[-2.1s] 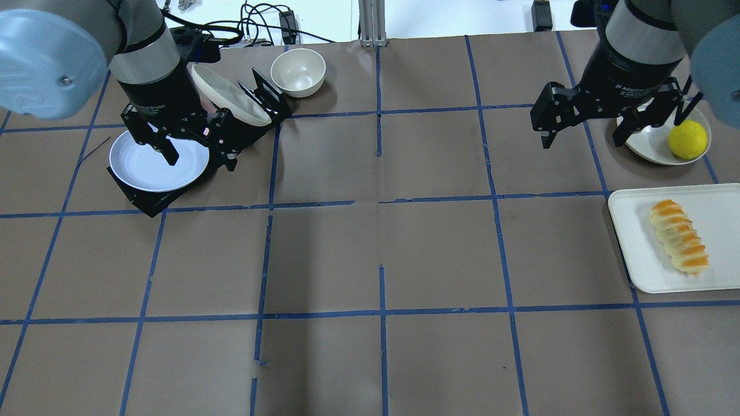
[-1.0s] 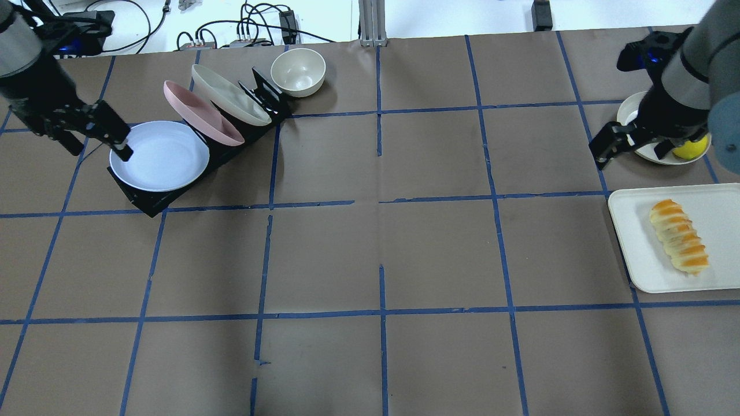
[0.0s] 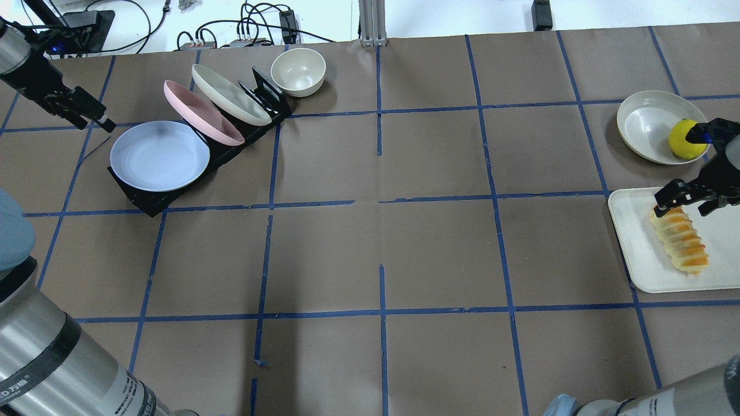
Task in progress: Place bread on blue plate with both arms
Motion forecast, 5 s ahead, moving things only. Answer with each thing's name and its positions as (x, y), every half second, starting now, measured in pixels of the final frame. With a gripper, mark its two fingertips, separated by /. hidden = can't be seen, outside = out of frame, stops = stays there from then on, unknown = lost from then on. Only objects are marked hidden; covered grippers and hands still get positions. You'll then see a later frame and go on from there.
blue plate: (160, 156) (160, 156) (160, 156) (160, 154) (155, 140) (140, 130) (166, 139) (261, 165) (356, 192) (407, 222) (403, 247)
striped bread roll: (679, 236) (678, 239) (679, 238) (684, 220) (668, 132) (592, 87) (526, 89) (510, 103) (495, 118) (481, 129) (469, 136)
robot's left gripper: (83, 125)/(110, 127) (114, 125)/(138, 127) (121, 132)/(143, 132) (133, 133)/(140, 132) (124, 121)/(125, 121) (93, 113)/(95, 112) (141, 132)/(143, 131) (245, 177)/(248, 176) (326, 205)/(328, 205) (354, 202)/(366, 198) (306, 179)/(349, 170)
robot's right gripper: (659, 213)/(701, 212) (652, 223)/(692, 222) (657, 232)/(690, 230) (682, 207)/(689, 205) (662, 111)/(667, 109) (543, 76)/(549, 74) (515, 76)/(521, 74) (503, 81)/(509, 79) (496, 92)/(501, 90) (466, 120)/(471, 118) (460, 122)/(466, 120)

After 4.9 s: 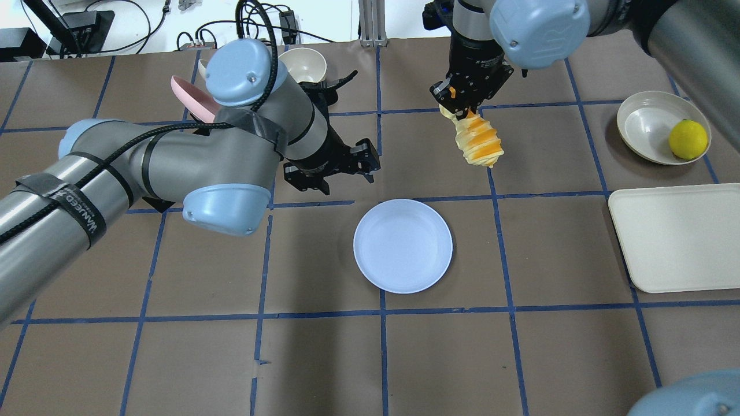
striped bread roll: (474, 133) (455, 146) (425, 178) (418, 213) (415, 236) stops
robot's left gripper: (329, 188)/(365, 178) (249, 164)/(292, 159) (202, 149)/(249, 146) (185, 142)/(235, 140) (181, 145)/(232, 143) (165, 150)/(218, 151) (157, 154)/(211, 156) stops
robot's right gripper: (462, 121)/(468, 119) (444, 133)/(449, 131) (412, 169)/(417, 167) (407, 202)/(411, 200) (405, 225)/(409, 223) (406, 233)/(416, 228) (393, 232)/(427, 215) (418, 158)/(463, 143) (499, 76)/(554, 70) (524, 101)/(587, 95) (530, 89)/(593, 81)

